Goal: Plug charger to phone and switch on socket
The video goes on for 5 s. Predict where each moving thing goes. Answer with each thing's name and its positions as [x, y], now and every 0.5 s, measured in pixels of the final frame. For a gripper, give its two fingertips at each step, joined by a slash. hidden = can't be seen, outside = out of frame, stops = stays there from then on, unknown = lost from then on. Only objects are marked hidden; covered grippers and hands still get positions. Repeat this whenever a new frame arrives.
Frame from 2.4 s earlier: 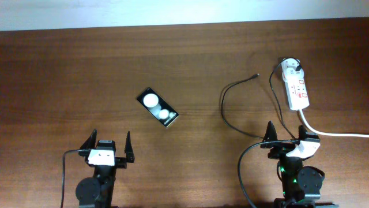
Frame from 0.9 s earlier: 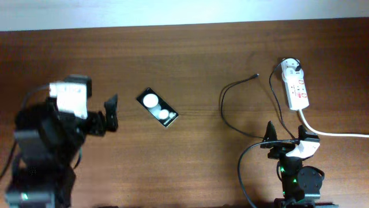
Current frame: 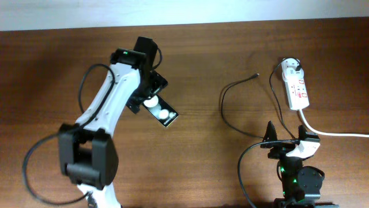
black Galaxy phone: [157, 107] [157, 107] [157, 107] [158, 107] [161, 107] [175, 108] [175, 105] [175, 103] [174, 104] [181, 108] [174, 111]
robot's left gripper: [138, 108]/[158, 90] [149, 115]/[167, 98] [151, 114]/[164, 102] [148, 109]/[163, 98] [150, 109]/[166, 98] [171, 114]/[184, 99] [169, 106]/[182, 93] [170, 106]/[183, 93] [168, 107]/[184, 90] [102, 159]/[129, 152] [167, 111]/[169, 92]
robot's right gripper: [271, 123]/[300, 126] [271, 122]/[300, 126] [271, 122]/[300, 126] [271, 123]/[300, 126] [272, 121]/[301, 125] [230, 157]/[236, 147] [215, 117]/[235, 113] [169, 102]/[184, 104] [177, 104]/[177, 104] [191, 109]/[192, 109] [181, 112]/[182, 112]

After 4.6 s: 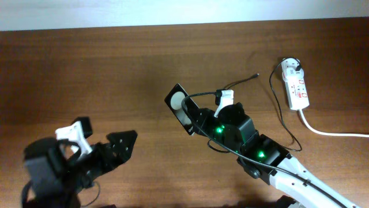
black Galaxy phone: [183, 109] [172, 112] [170, 107] [164, 120] [163, 125] [163, 125] [165, 117] [171, 106] [177, 94] stops
black charger cable plug: [255, 76] [255, 76] [255, 76] [255, 76] hidden hidden hidden hidden [188, 125] [187, 126] [185, 126]
robot's left gripper: [114, 149]/[134, 138] [172, 114]/[173, 92] [170, 103]/[170, 100] [163, 114]/[163, 114] [162, 120]/[162, 120] [162, 120]/[162, 120] [163, 122]/[163, 122] [178, 88]/[178, 88] [178, 89]/[178, 89] [179, 91]/[179, 91] [179, 94]/[179, 94]
robot's right gripper: [190, 111]/[190, 112] [178, 112]/[179, 112] [176, 108]/[176, 109] [222, 110]/[244, 127] [238, 76]/[252, 85] [215, 101]/[232, 103] [226, 103]/[226, 103] [197, 136]/[197, 136] [192, 138]/[193, 138] [191, 139]/[191, 139] [186, 134]/[193, 131]

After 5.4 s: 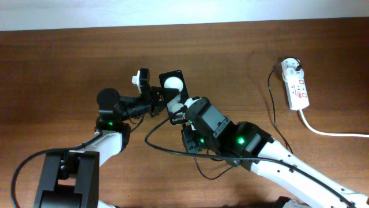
black Galaxy phone: [176, 97] [174, 96] [197, 102] [191, 109] [189, 113] stops
black charger cable plug: [184, 127] [181, 127] [199, 132] [190, 136] stops
robot's left gripper: [179, 93]/[179, 93] [178, 92]/[178, 92] [199, 97]/[199, 97] [194, 105]/[194, 105] [180, 108]/[196, 105] [105, 99]/[133, 95] [61, 196]/outside outside outside outside outside
robot's right gripper: [184, 135]/[185, 134] [175, 136]/[183, 133] [239, 146]/[271, 133] [231, 143]/[264, 131] [216, 139]/[249, 128] [304, 91]/[307, 93] [304, 80]/[304, 80] [302, 81]/[302, 81] [302, 82]/[302, 82] [301, 80]/[301, 80] [299, 82]/[299, 82]

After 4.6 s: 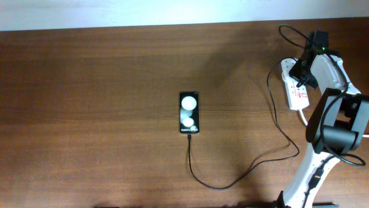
robot's left gripper: outside outside outside outside outside outside outside outside outside [75, 160]/[113, 160] [94, 133]/[125, 132]
robot's right gripper: [301, 80]/[301, 80] [299, 82]/[299, 82] [299, 82]/[299, 82] [301, 80]/[301, 80] [299, 81]/[300, 81] [321, 84]/[321, 84] [330, 166]/outside [264, 121]/[292, 120] [261, 125]/[289, 124] stops

